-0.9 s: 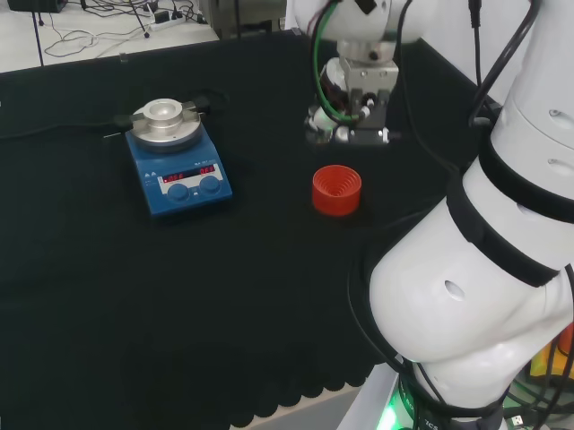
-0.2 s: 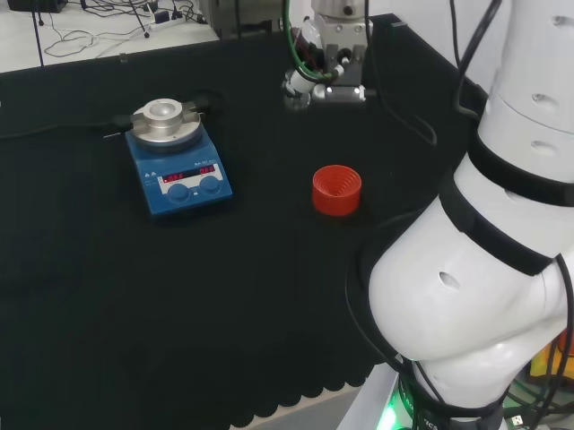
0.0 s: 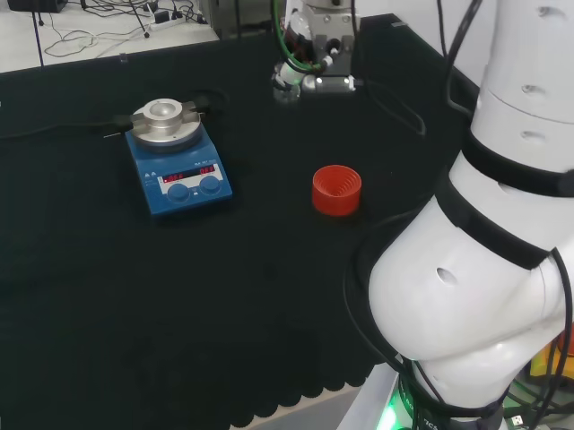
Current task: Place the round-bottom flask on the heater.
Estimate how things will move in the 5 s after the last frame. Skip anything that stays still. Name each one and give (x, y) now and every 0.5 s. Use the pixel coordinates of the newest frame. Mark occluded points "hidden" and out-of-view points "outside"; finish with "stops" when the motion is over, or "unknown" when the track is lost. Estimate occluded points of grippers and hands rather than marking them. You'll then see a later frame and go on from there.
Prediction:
clear round-bottom flask: (285, 87) (256, 81) (225, 78) (200, 74) (185, 79) (173, 85) (160, 92) (159, 96) (160, 98) stops
robot's hand: (282, 74) (251, 67) (219, 65) (192, 58) (168, 66) (156, 75) (149, 80) (149, 82) stops

